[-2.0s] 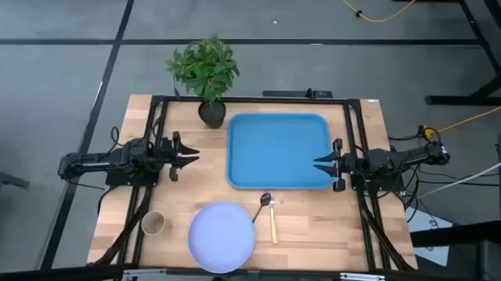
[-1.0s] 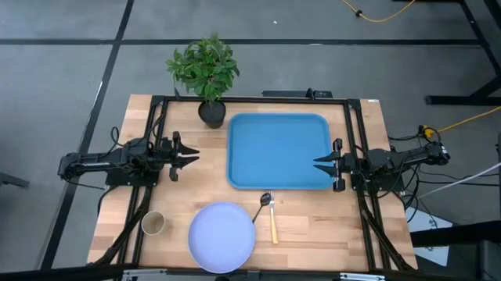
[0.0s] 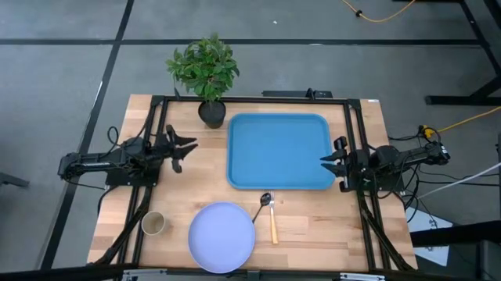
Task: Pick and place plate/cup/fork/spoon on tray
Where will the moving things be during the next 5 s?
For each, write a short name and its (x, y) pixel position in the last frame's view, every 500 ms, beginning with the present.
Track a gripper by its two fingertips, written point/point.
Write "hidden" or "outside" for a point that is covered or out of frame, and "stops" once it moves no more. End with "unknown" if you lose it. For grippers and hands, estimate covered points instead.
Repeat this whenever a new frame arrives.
beige cup: (155, 223) (155, 223) (155, 223) (155, 223) (155, 223) (155, 223) hidden hidden (211, 171) (250, 146) (243, 160)
robot's left gripper: (197, 139)/(198, 144) (180, 116)/(183, 119) (189, 155)/(188, 160) (179, 203)/(178, 207) (154, 217)/(155, 221) (149, 211)/(151, 215) (151, 211)/(153, 216) (165, 209)/(165, 210) (206, 163)/(206, 163) (245, 137)/(245, 138) (241, 156)/(241, 156)
robot's right gripper: (322, 163)/(321, 158) (335, 135)/(336, 130) (337, 172)/(334, 167) (328, 173)/(325, 169) (324, 172)/(322, 167) (324, 172)/(322, 168) (324, 172)/(322, 168) (323, 173)/(321, 168) (323, 173)/(321, 168) (322, 174)/(320, 169) (318, 177)/(316, 173)

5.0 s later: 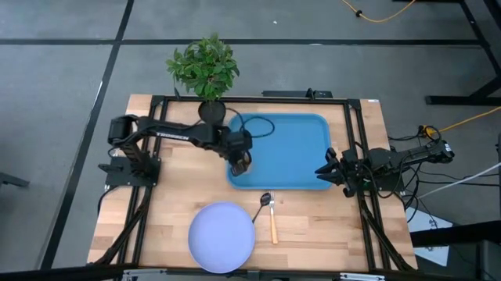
robot's left gripper: (241, 156)/(241, 156) (240, 159)/(240, 161) (238, 149)/(240, 152) (223, 173)/(223, 177) (201, 187)/(200, 191) (188, 192)/(187, 196) (190, 186)/(189, 190) (198, 184)/(197, 188) (199, 182)/(198, 186) (199, 177)/(198, 181) (199, 177)/(199, 181)
robot's right gripper: (318, 177)/(316, 173) (318, 177)/(316, 173) (317, 177)/(315, 173) (317, 178)/(315, 174) (327, 174)/(323, 170) (304, 208)/(300, 203) (269, 207)/(269, 202) (269, 205)/(271, 202) (278, 199)/(281, 197) (268, 214)/(272, 213) (265, 215)/(269, 213)

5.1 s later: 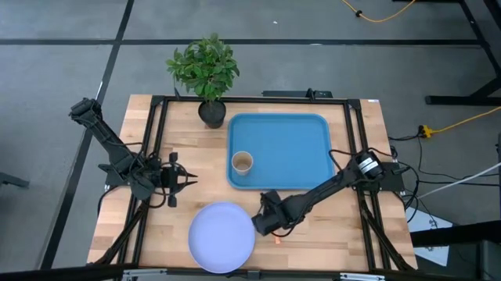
fork with wooden handle: (276, 218) hidden (299, 221) (299, 221) (299, 221) (307, 224) (315, 227) (315, 227) (315, 227) (315, 227) (318, 222)
dark metal spoon: (260, 211) (260, 211) hidden hidden hidden hidden hidden (308, 229) stops
robot's right gripper: (268, 216)/(272, 214) (291, 218)/(295, 217) (262, 201)/(265, 198) (257, 205)/(260, 202) (266, 216)/(268, 212) (301, 227)/(303, 222) (308, 223)/(311, 220) (332, 225)/(337, 224) (322, 235)/(327, 234) (314, 231)/(318, 230) (320, 224)/(322, 223)

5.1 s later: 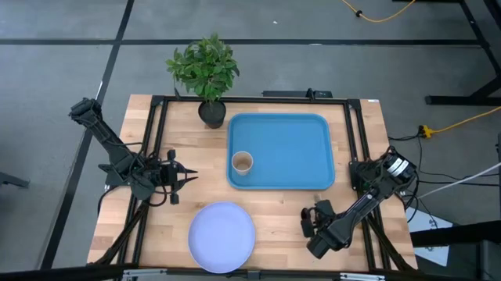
fork with wooden handle: (319, 221) (324, 177) (324, 146) (320, 134) (312, 134) (313, 143) (314, 152) (315, 157) stops
robot's right gripper: (323, 220)/(325, 220) (323, 178)/(326, 178) (325, 148)/(327, 147) (318, 135)/(320, 135) (309, 141)/(312, 140) (315, 159)/(317, 159) (315, 158)/(318, 158) (312, 158)/(316, 158) (311, 158)/(314, 157) (293, 169)/(296, 168) (285, 205)/(286, 202)

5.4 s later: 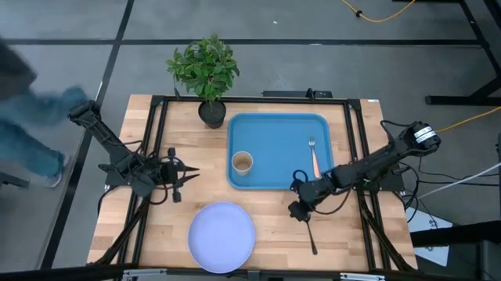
dark metal spoon: (308, 229) hidden (308, 229) (308, 229) (308, 229) (308, 229) (308, 229) (308, 229) (308, 226) (303, 206) (299, 159)
robot's right gripper: (291, 217)/(292, 216) (291, 249)/(292, 246) (281, 278)/(281, 275) (320, 258)/(323, 258) (316, 236)/(320, 235) (315, 227)/(318, 226) (310, 229)/(313, 228) (304, 224)/(307, 223) (308, 227)/(311, 226) (297, 209)/(297, 209) (296, 152)/(296, 152)

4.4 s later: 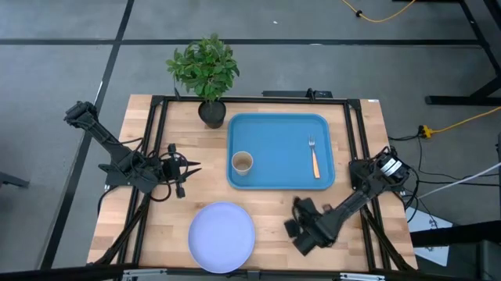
dark metal spoon: (305, 217) (296, 162) (311, 151) (316, 151) (318, 153) stops
robot's right gripper: (303, 217)/(303, 217) (295, 159)/(295, 159) (316, 151)/(316, 151) (319, 155)/(319, 155) (319, 155)/(320, 155) (319, 153)/(322, 153) (286, 156)/(289, 155) (268, 202)/(268, 199) (292, 211)/(290, 208) (308, 198)/(307, 195) (314, 190)/(312, 187)

